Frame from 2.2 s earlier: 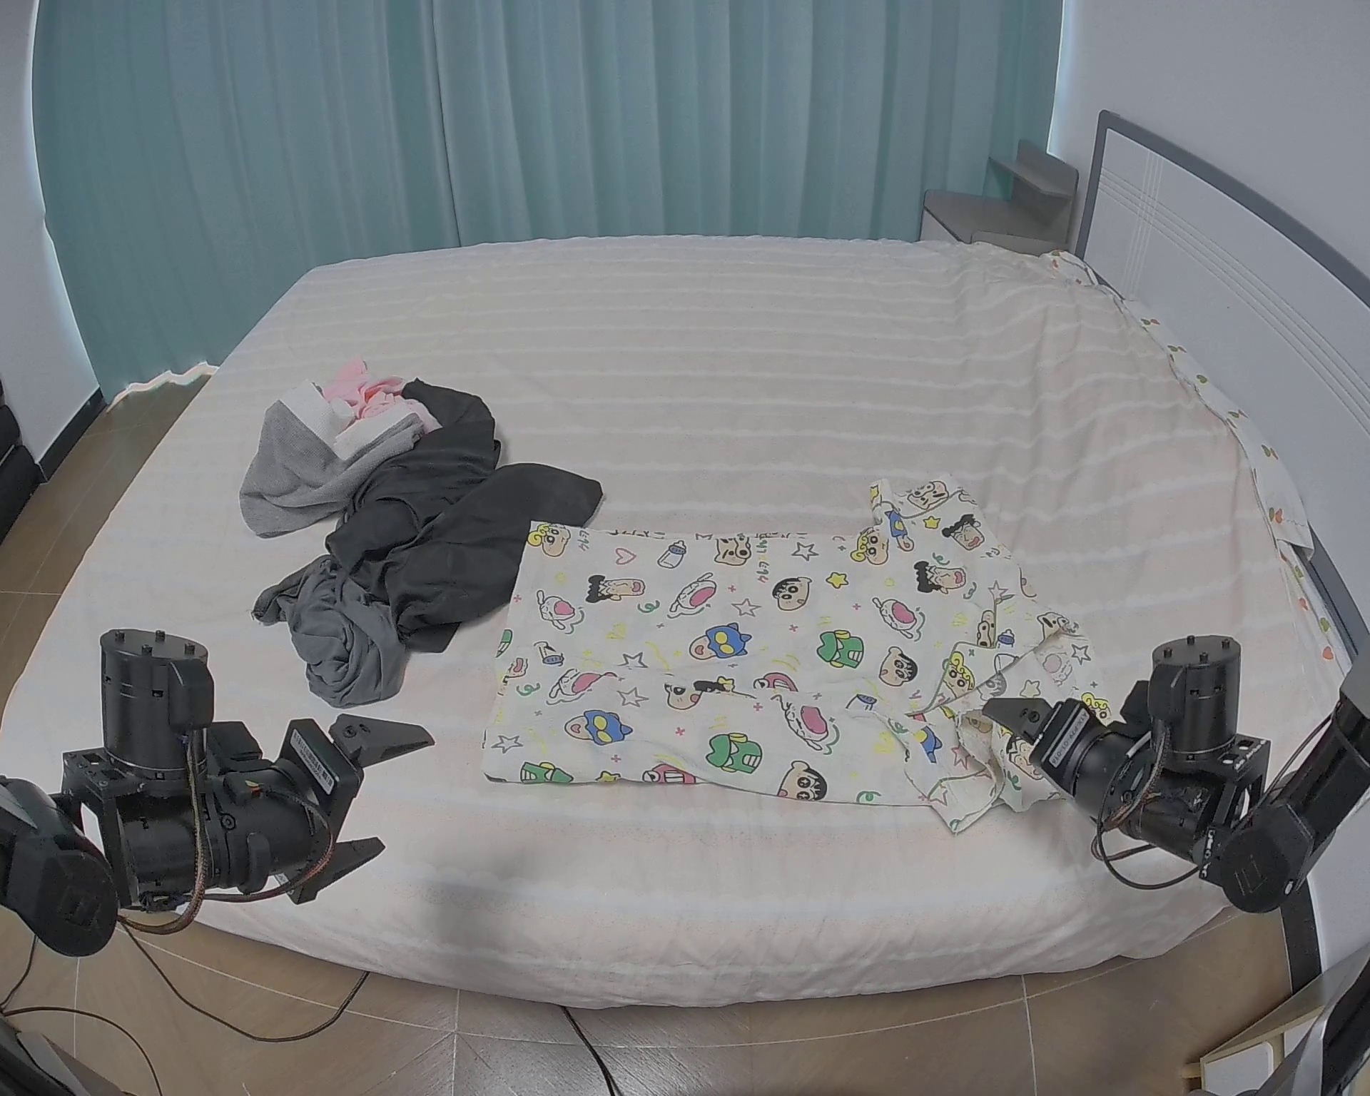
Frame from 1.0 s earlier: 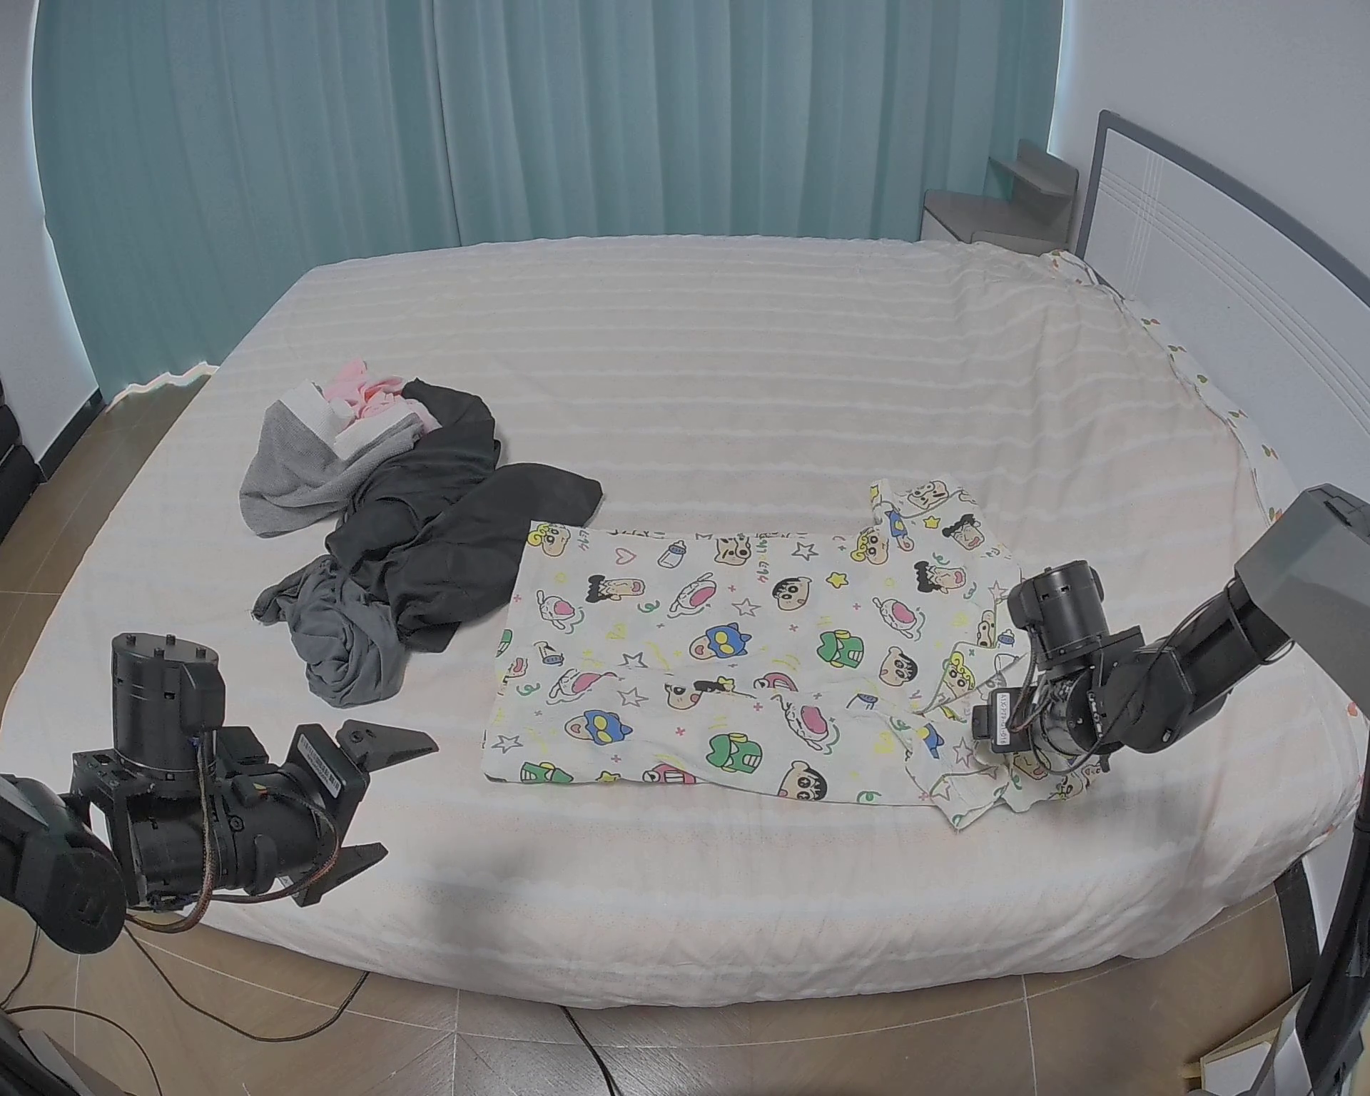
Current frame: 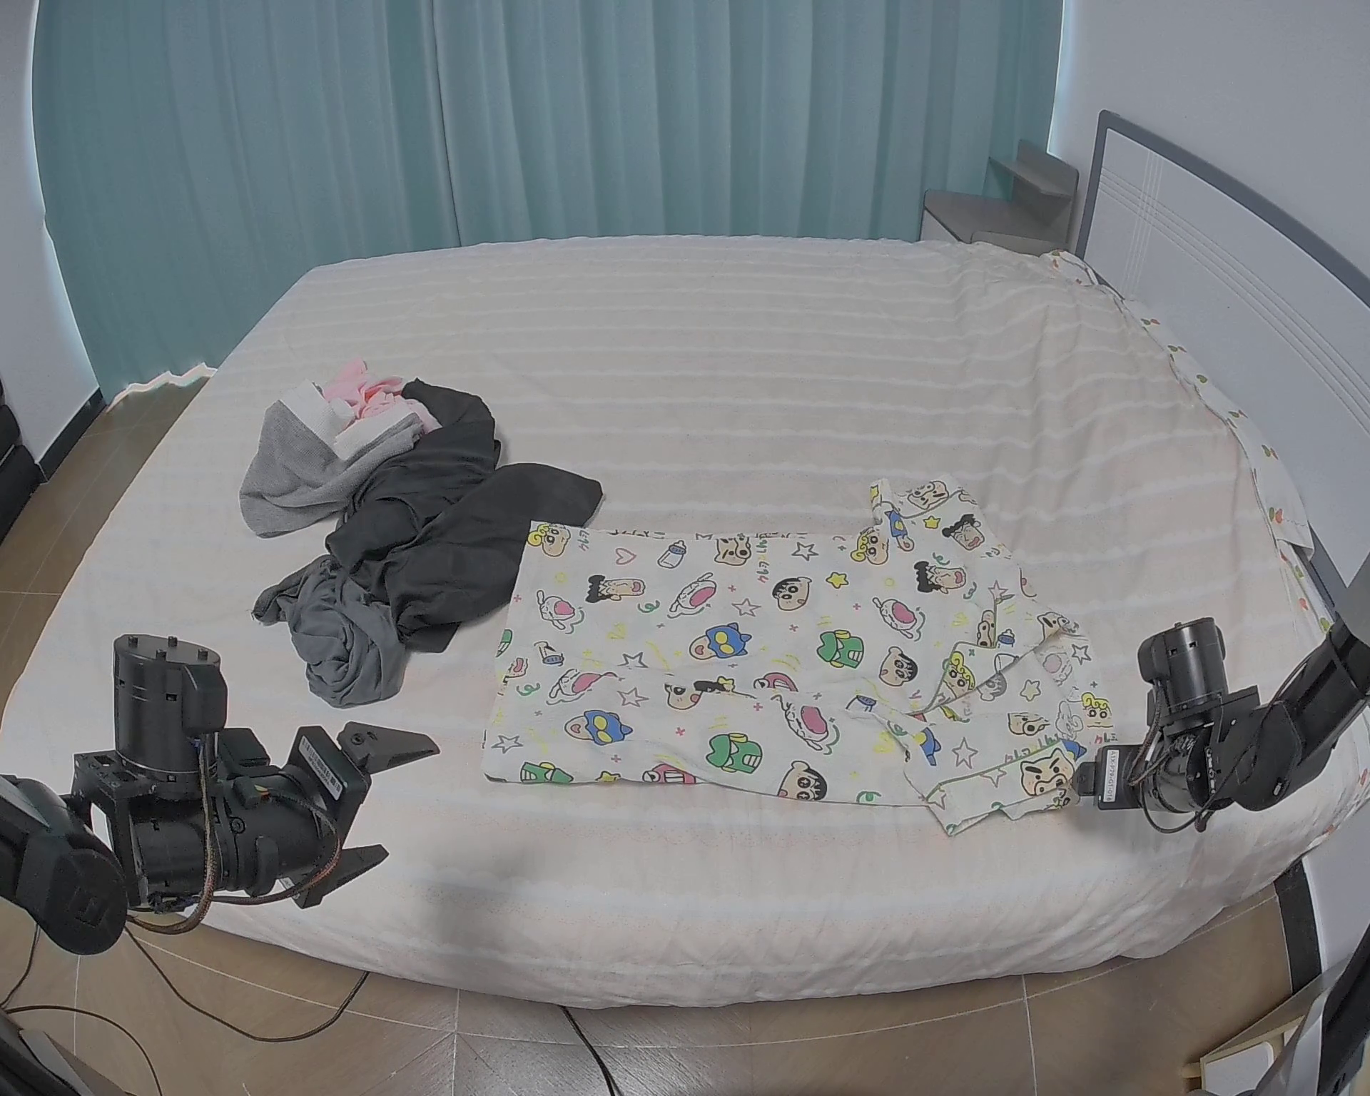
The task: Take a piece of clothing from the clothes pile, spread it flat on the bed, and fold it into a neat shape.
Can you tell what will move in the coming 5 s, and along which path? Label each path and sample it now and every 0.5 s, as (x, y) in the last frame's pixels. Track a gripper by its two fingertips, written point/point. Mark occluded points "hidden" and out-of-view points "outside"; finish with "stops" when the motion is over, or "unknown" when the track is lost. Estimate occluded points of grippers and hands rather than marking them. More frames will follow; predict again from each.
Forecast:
robot's right gripper: (1078, 770)/(1166, 768) (1020, 725)/(1097, 766) (959, 770)/(1046, 784) (874, 766)/(971, 737) (875, 745)/(967, 720) (924, 724)/(928, 722) (928, 683)/(932, 683) (927, 696)/(934, 696) (897, 691)/(991, 704) (986, 703)/(1071, 728) (988, 715)/(1067, 741)

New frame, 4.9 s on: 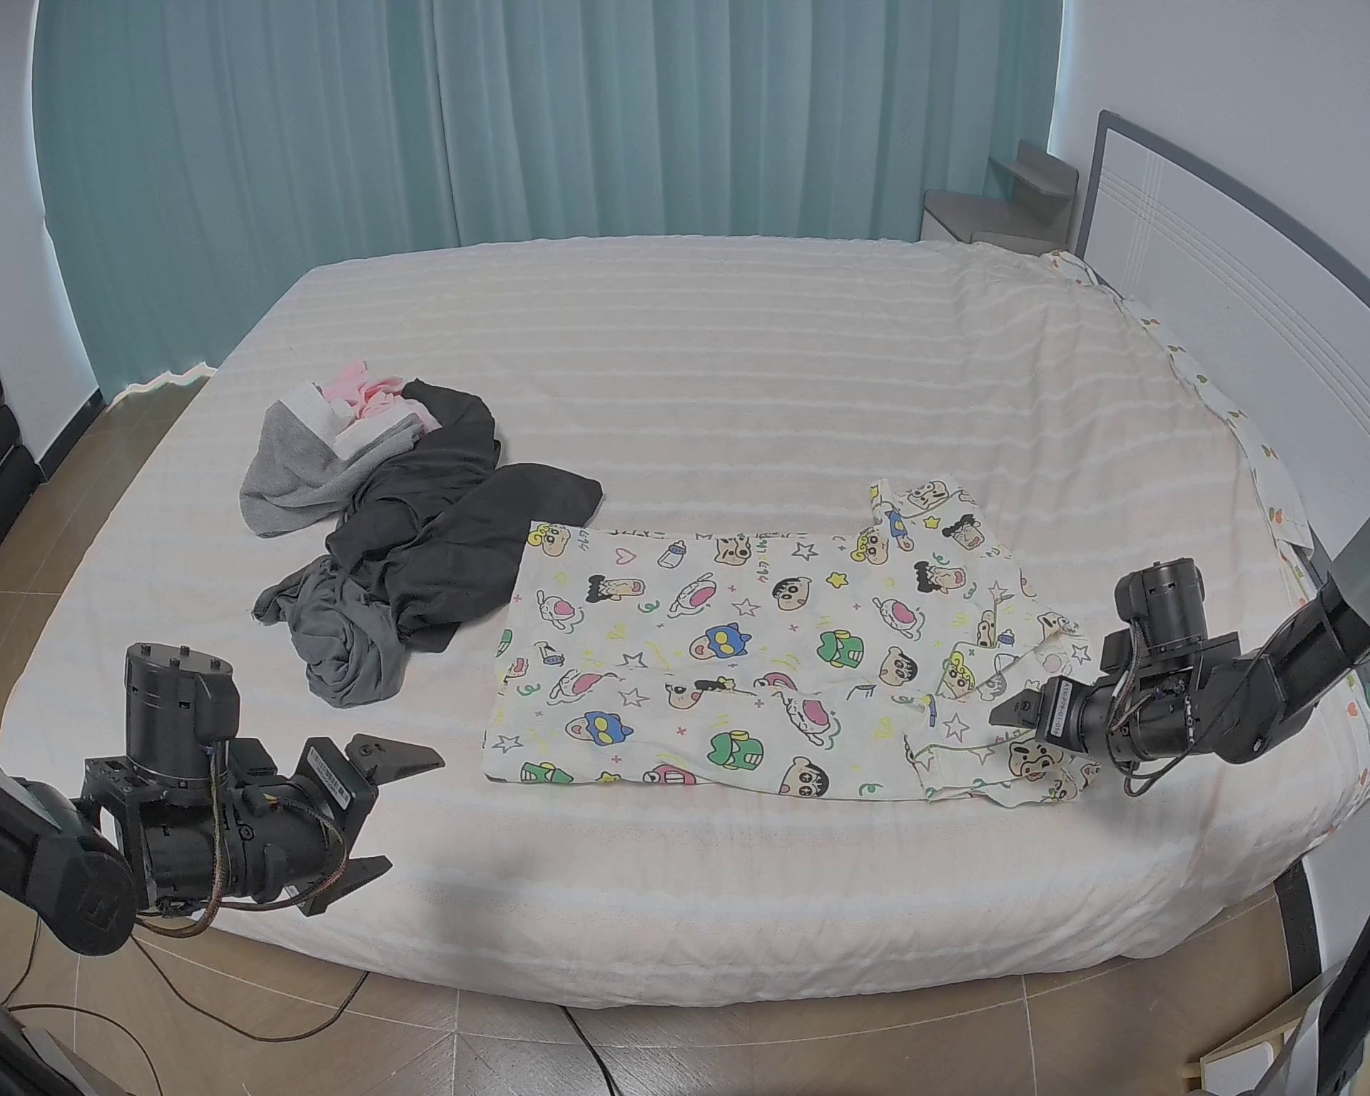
white cartoon-print shirt: (790, 659) (790, 659) (792, 661) (792, 661) (792, 661) (792, 661) (793, 672) (794, 683) (795, 703) (798, 736) (804, 770)
robot's left gripper: (385, 857)/(432, 759) (385, 859)/(432, 761) (385, 859)/(432, 761) (386, 859)/(433, 761) (386, 859)/(433, 761) (386, 860)/(434, 763) (387, 861)/(434, 764) (390, 855)/(435, 756) (398, 852)/(441, 751) (409, 862)/(452, 764) (412, 867)/(457, 771)
robot's right gripper: (992, 708)/(1073, 735) (1024, 747)/(1030, 749) (1041, 753)/(1044, 754) (1027, 766)/(1052, 776) (1007, 713)/(1083, 749) (954, 701)/(1030, 735) (965, 708)/(1037, 750) (983, 665)/(1044, 718) (991, 667)/(1052, 718) stops

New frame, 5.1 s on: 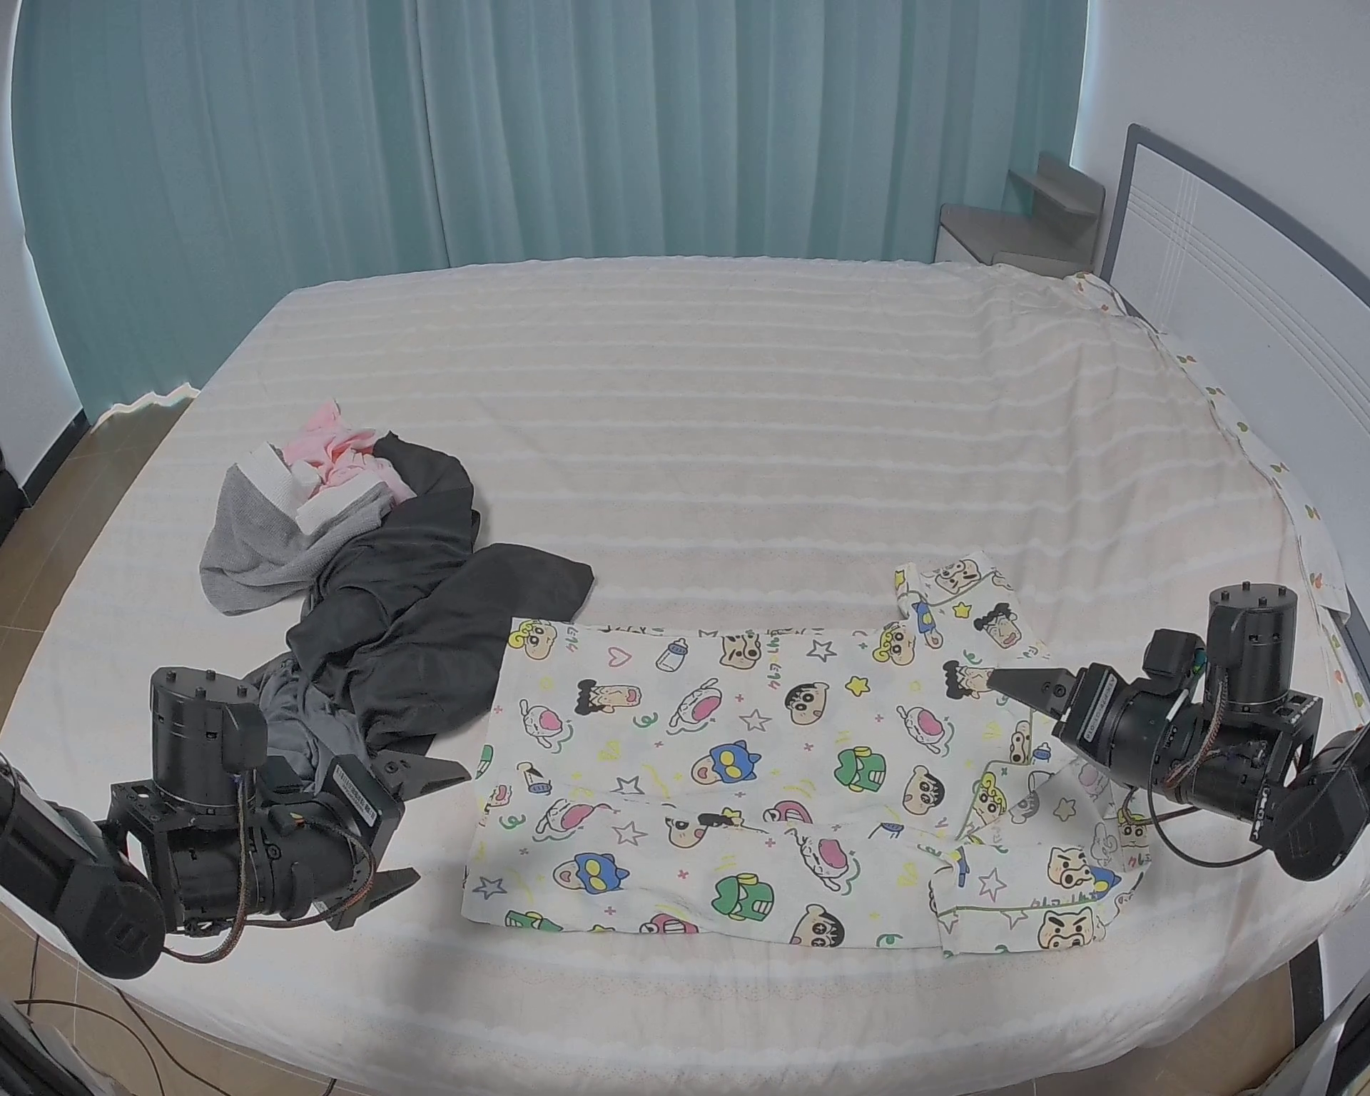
white cartoon-print shirt: (805, 777) (771, 781) (748, 807) (749, 840) stops
robot's left gripper: (413, 869)/(458, 772) (415, 872)/(462, 776) (413, 866)/(459, 771) (411, 857)/(457, 761) (395, 816)/(455, 739) (360, 683)/(445, 661) (401, 707)/(484, 684) (424, 721)/(505, 699) (447, 709)/(493, 696) (461, 705)/(464, 704) (442, 678)/(445, 677)
robot's right gripper: (993, 668)/(1056, 717) (992, 670)/(1054, 719) (989, 678)/(1052, 726) (981, 691)/(1045, 736) (978, 695)/(1043, 739) (980, 693)/(1045, 738) (981, 695)/(1045, 740) (980, 696)/(1045, 740) (979, 698)/(1044, 743) (988, 690)/(1052, 736) (976, 616)/(1043, 661)

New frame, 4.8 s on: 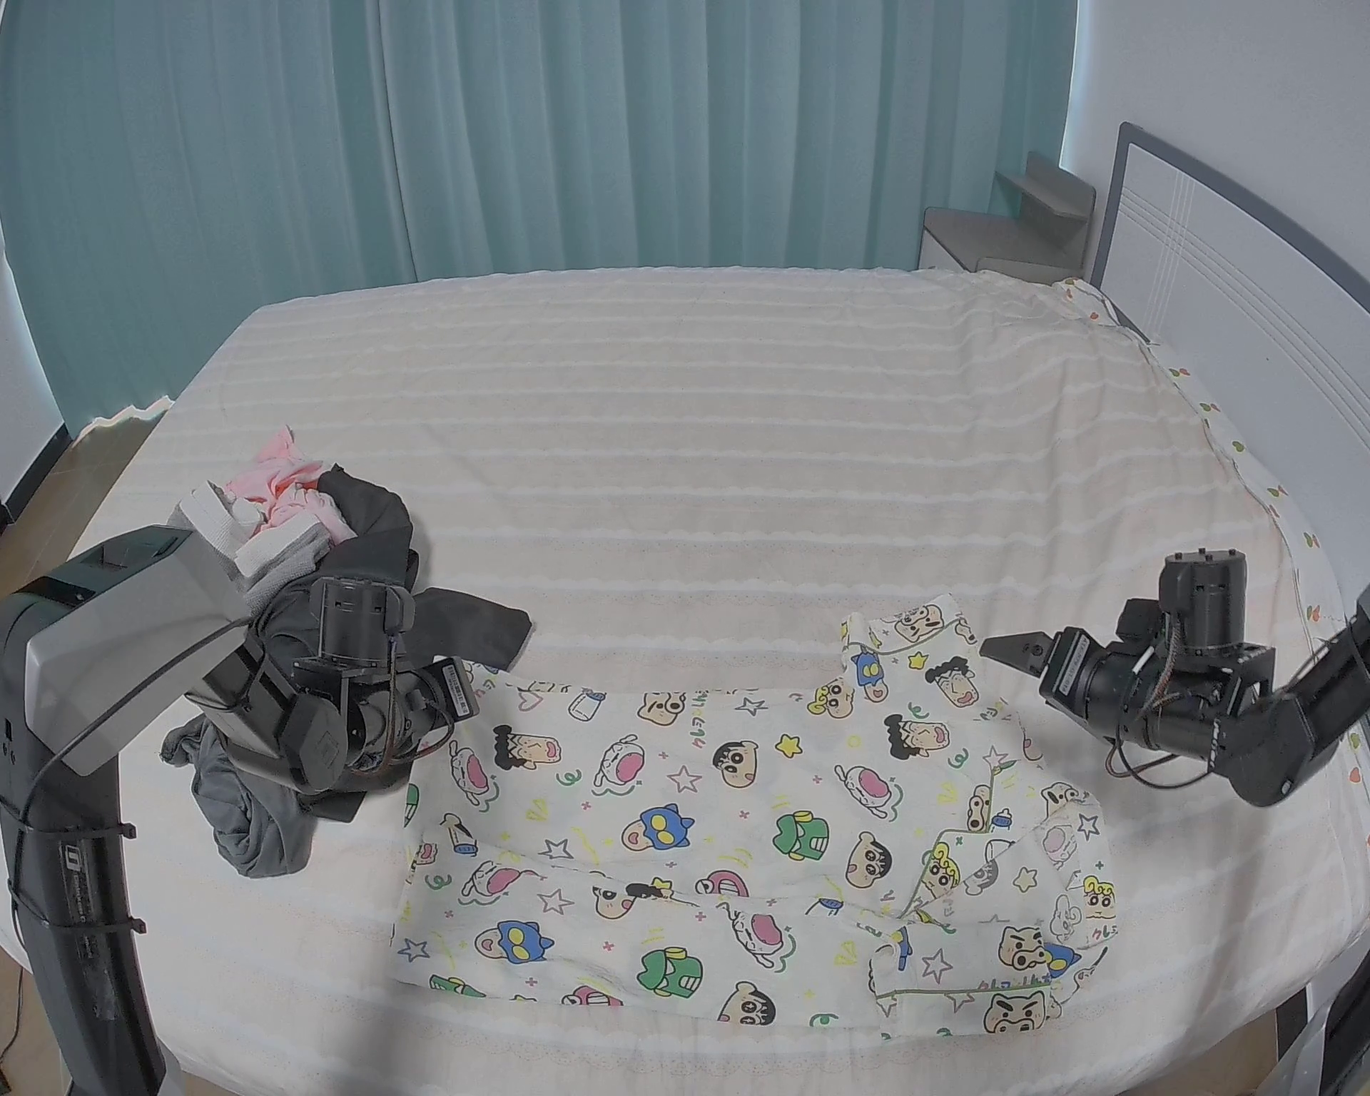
robot's left gripper: (447, 688)/(450, 687) (440, 670)/(443, 669) (441, 666)/(444, 665) (443, 668)/(446, 667) (441, 674)/(444, 672) (437, 676)/(440, 675) (438, 677)/(441, 675) (437, 677)/(440, 675) (437, 677)/(440, 676) (429, 675)/(432, 674) (422, 668)/(425, 667)
robot's right gripper: (985, 638)/(1049, 687) (963, 605)/(1032, 642) (943, 635)/(1009, 661) (918, 640)/(984, 665) (931, 643)/(998, 669) (935, 624)/(1003, 652) (908, 632)/(979, 655) (900, 645)/(971, 669) (920, 659)/(929, 662) (945, 647)/(948, 649) (961, 648)/(963, 649)

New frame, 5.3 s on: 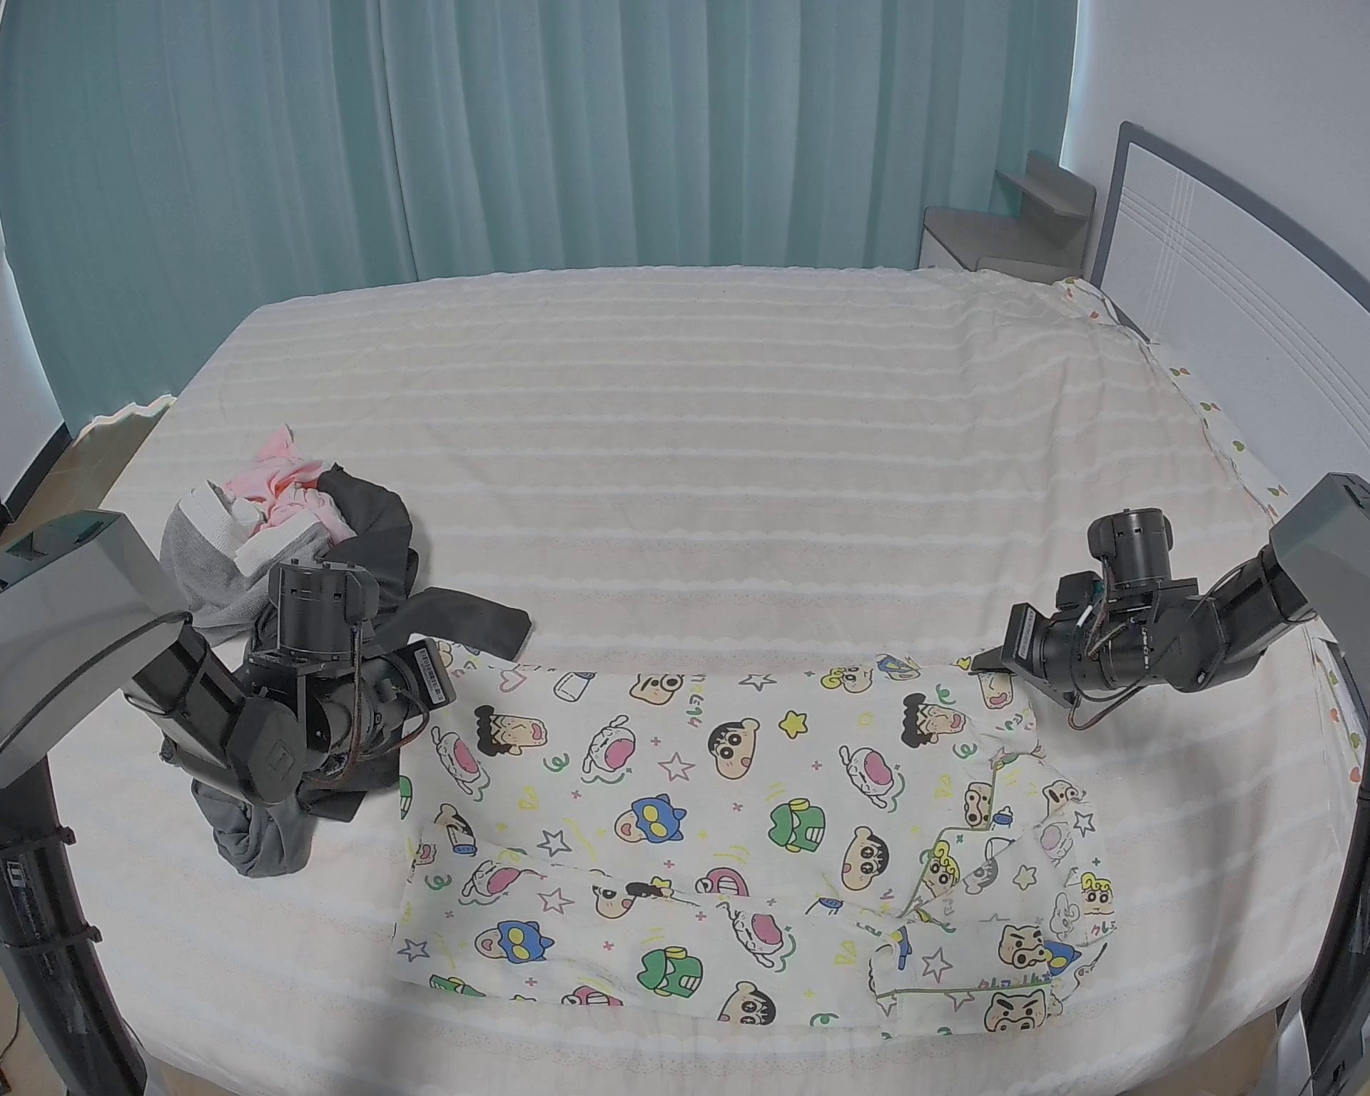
white cartoon-print shirt: (745, 839) (747, 862) (750, 888) (753, 898) (756, 906) stops
robot's left gripper: (418, 669)/(422, 667) (414, 697)/(417, 696) (419, 754)/(422, 753) (425, 796)/(428, 795) (427, 818)/(431, 817) (422, 835)/(438, 831) (370, 839)/(458, 809) (334, 838)/(396, 775) (363, 864)/(385, 771) (359, 891)/(373, 800) (361, 895)/(376, 803)
robot's right gripper: (974, 655)/(977, 657) (993, 710)/(995, 711) (997, 787)/(999, 787) (996, 837)/(998, 838) (998, 879)/(1000, 879) (988, 918)/(1009, 918) (992, 883)/(1049, 887) (1060, 800)/(1109, 819) (1046, 762)/(1095, 774) (969, 806)/(1027, 823) (976, 827)/(1034, 848)

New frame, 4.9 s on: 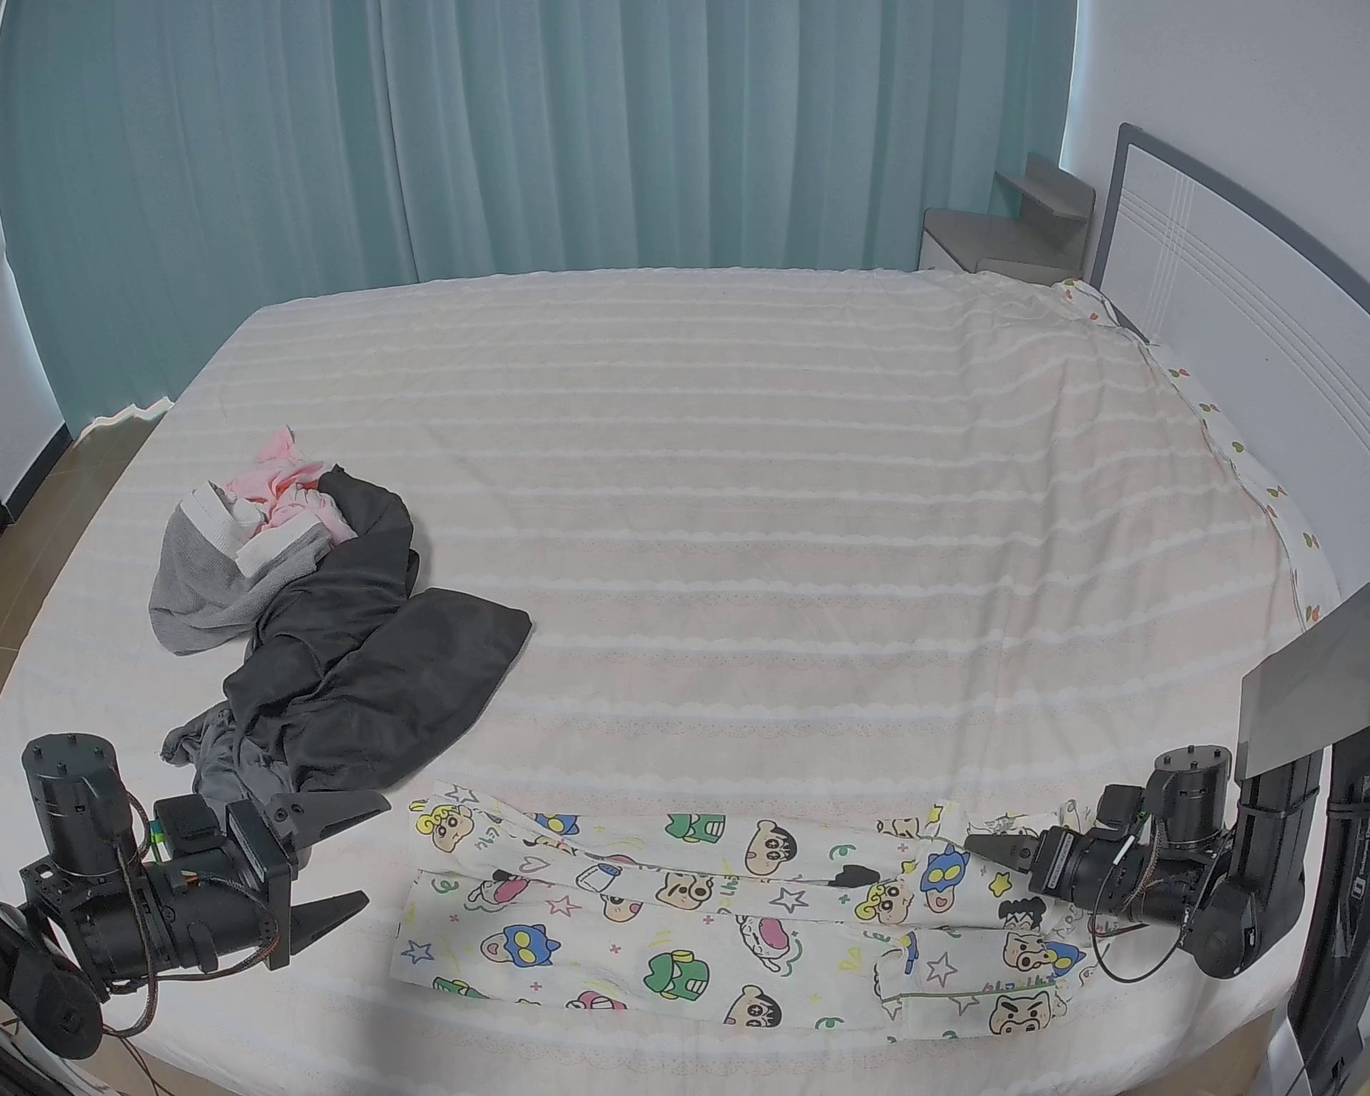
robot's left gripper: (361, 894)/(376, 803) (361, 895)/(376, 804) (361, 894)/(376, 803) (353, 886)/(373, 796) (332, 863)/(371, 770) (360, 831)/(414, 748) (439, 809)/(508, 735) (448, 859)/(522, 798) (432, 849)/(510, 789) (366, 830)/(455, 791) (345, 877)/(437, 851)
robot's right gripper: (971, 832)/(1029, 853) (970, 793)/(1027, 811) (873, 825)/(938, 833) (875, 821)/(939, 830) (961, 787)/(1010, 817) (968, 787)/(1016, 818) (969, 789)/(1017, 819) (964, 799)/(1013, 830) (961, 807)/(1011, 837) stops

